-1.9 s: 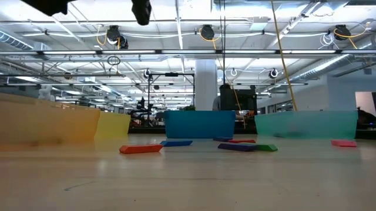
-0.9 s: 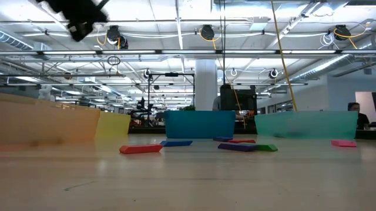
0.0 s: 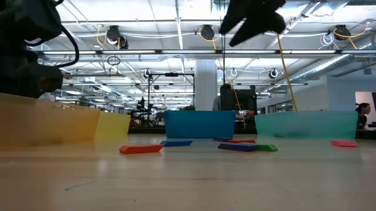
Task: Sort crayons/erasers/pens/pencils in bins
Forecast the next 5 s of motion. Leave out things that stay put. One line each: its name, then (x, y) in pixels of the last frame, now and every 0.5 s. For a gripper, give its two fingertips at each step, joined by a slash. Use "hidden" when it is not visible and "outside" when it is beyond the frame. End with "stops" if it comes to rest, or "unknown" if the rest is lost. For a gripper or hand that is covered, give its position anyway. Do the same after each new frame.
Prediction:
robot's left gripper: (20, 135)/(22, 134) (15, 133)/(28, 128) (100, 71)/(107, 61) (116, 53)/(119, 46) (114, 40)/(115, 33) (105, 10)/outside (113, 14)/outside outside (170, 3)/outside outside (160, 5)/(160, 3)
robot's right gripper: (221, 32)/(230, 42) (315, 83)/(321, 84) outside outside outside outside (286, 78)/(286, 79) outside outside outside outside/(180, 16)

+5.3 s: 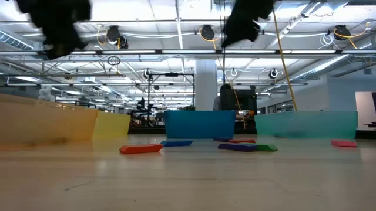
robot's left gripper: (88, 47)/(88, 45) (17, 121)/(18, 120) outside (84, 77)/(95, 61) (87, 77)/(96, 61) (89, 76)/(96, 61) (88, 76)/(96, 62) (100, 71)/(107, 56) (104, 70)/(111, 55) (106, 72)/(114, 57) (109, 72)/(118, 57)
robot's right gripper: (219, 28)/(219, 42) (259, 64)/(257, 74) (313, 78)/(307, 82) outside outside outside outside outside outside outside/(362, 133) outside

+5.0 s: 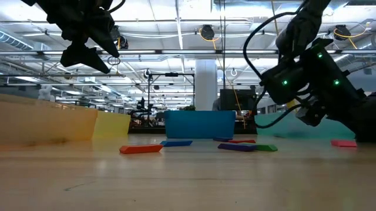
robot's left gripper: (109, 72)/(118, 57) (108, 72)/(116, 56) (109, 72)/(116, 56) (109, 72)/(115, 56) (110, 73)/(117, 57) (107, 71)/(113, 53) (107, 71)/(113, 53) (107, 71)/(113, 53) (108, 71)/(113, 54) (132, 34)/(134, 14) (141, 7)/outside
robot's right gripper: outside (346, 140)/(344, 139) (369, 137)/(357, 134) (370, 142)/(361, 140) (373, 146)/(364, 143) outside/(367, 144) outside outside outside outside (317, 93)/(318, 95)

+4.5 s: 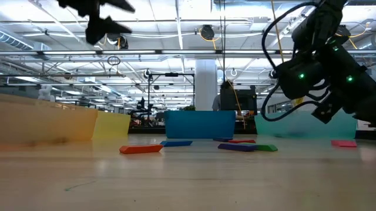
robot's left gripper: (132, 34)/(134, 14) (141, 7)/outside outside outside outside outside outside outside outside outside outside
robot's right gripper: outside (317, 93)/(318, 95) (227, 26)/(228, 29) outside outside outside outside outside outside outside outside

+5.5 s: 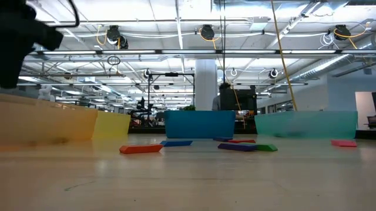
robot's left gripper: (7, 87)/(10, 86) (14, 105)/(21, 107) (59, 69)/(67, 61) (67, 64)/(74, 56) (75, 60)/(80, 55) (100, 9)/outside outside outside outside outside outside
robot's right gripper: outside (314, 46)/(311, 55) outside outside outside outside (316, 72)/(317, 73) outside outside outside outside

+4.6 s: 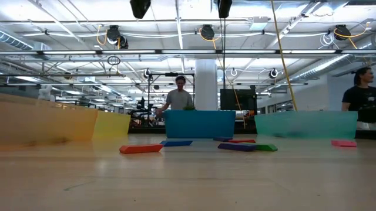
robot's left gripper: outside outside (119, 35)/(119, 33) (7, 108)/(9, 108) outside/(1, 124) (5, 122)/(15, 124) (75, 81)/(82, 78) (158, 18)/outside outside outside outside
robot's right gripper: outside outside outside/(208, 10) outside/(353, 71) outside outside outside (335, 12)/(334, 15) outside outside outside

